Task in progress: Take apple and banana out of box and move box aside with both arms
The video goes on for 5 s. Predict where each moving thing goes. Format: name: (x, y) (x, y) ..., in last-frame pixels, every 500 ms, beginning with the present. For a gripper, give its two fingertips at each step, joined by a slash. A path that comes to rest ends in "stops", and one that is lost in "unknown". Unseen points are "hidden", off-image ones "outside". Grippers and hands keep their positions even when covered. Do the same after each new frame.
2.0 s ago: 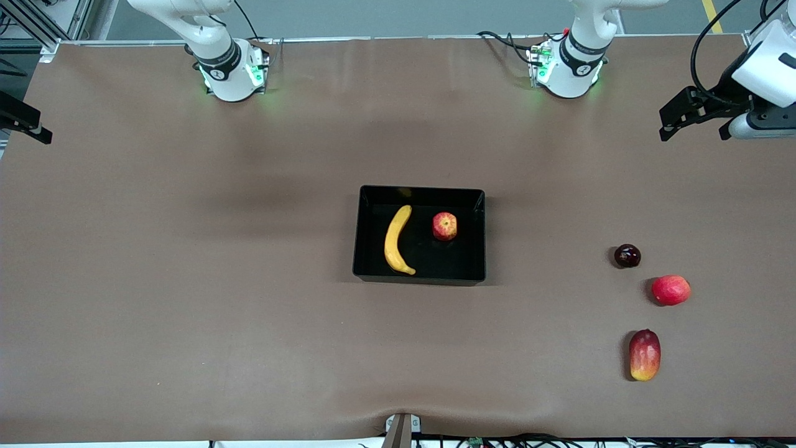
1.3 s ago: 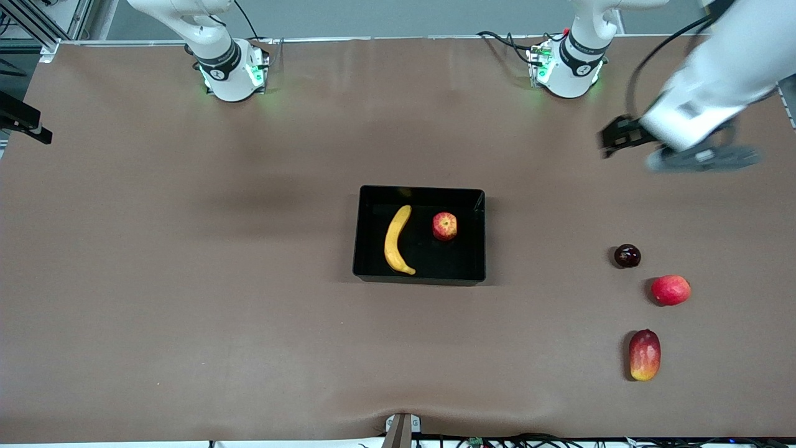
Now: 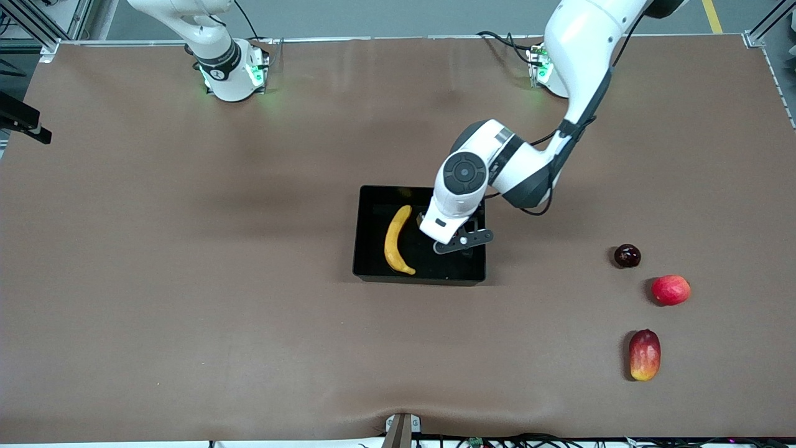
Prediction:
red-yellow apple: hidden hidden hidden (471, 251) (548, 270) (590, 284) (585, 283) stops
robot's left gripper: (431, 225)/(465, 217) (431, 228)/(462, 219) (434, 233)/(456, 226) (462, 252)/(487, 242) (554, 277)/(580, 269) (579, 288)/(601, 280) (569, 287)/(595, 278) (565, 285)/(600, 277) (499, 248)/(537, 248) (425, 231)/(462, 235) (396, 239)/(431, 241)
robot's right gripper: outside/(48, 139) outside/(48, 139) outside/(48, 139) outside/(47, 142) outside/(51, 154) outside/(51, 154) (6, 159)/(60, 155) (19, 156)/(71, 159) (11, 156)/(64, 160) (8, 158)/(61, 162) (15, 168)/(67, 173)

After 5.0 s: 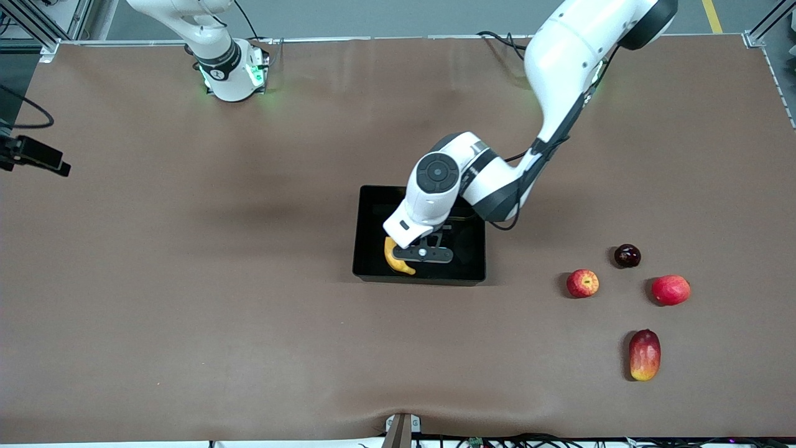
yellow banana: (398, 240) (398, 240) hidden (401, 231) (424, 234) (499, 251) (573, 270) (611, 302) (615, 317) (611, 321) (609, 322)
black box: (419, 235) (419, 235) (419, 235) (419, 235) (419, 235) (419, 235) (419, 235) (418, 238) (400, 247) (327, 261) (253, 263)
robot's left gripper: (398, 238)/(433, 240) (386, 245)/(418, 244) (387, 246)/(413, 245) (392, 248)/(407, 247) (407, 250)/(424, 248) (469, 267)/(488, 268) (557, 291)/(575, 298) (591, 311)/(606, 322) (600, 321)/(614, 332) (590, 325)/(604, 335) (588, 322)/(619, 344)
robot's right gripper: (14, 166)/(66, 171) (21, 183)/(71, 189) (62, 209)/(107, 213) (129, 208)/(166, 215) (204, 217)/(242, 223) (289, 233)/(324, 241) (330, 237)/(363, 243) (350, 239)/(360, 241) (343, 245)/(345, 245) (263, 254)/(265, 254) (163, 268)/(165, 268)

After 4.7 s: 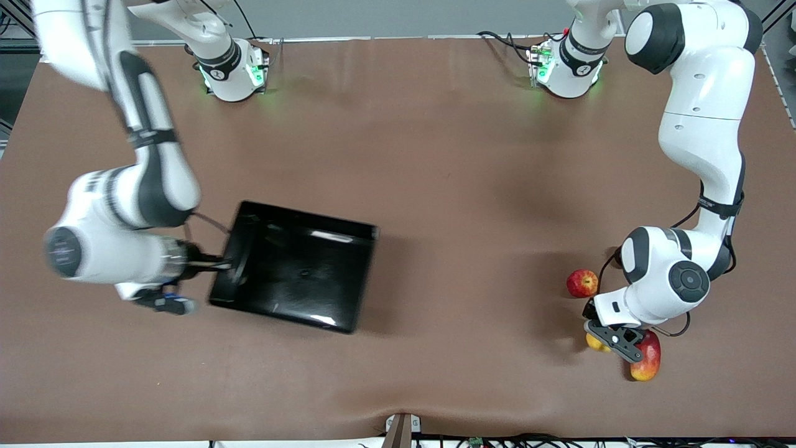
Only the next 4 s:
black box: (294, 266) (233, 261) (172, 256) stops
robot's left gripper: (588, 324)/(606, 336) (591, 323)/(624, 345) (608, 313)/(646, 334) (622, 295)/(664, 312) (635, 260)/(683, 268) (658, 230)/(710, 231) (677, 194)/(733, 192) (670, 166)/(724, 165) (658, 156)/(712, 156)
robot's right gripper: (227, 263)/(229, 264) (137, 266)/(139, 266) (102, 260)/(104, 260) (106, 260)/(117, 260) (57, 298)/(91, 294) (57, 328)/(101, 316) (71, 268)/(119, 264) (31, 187)/(82, 186) (21, 150)/(73, 152)

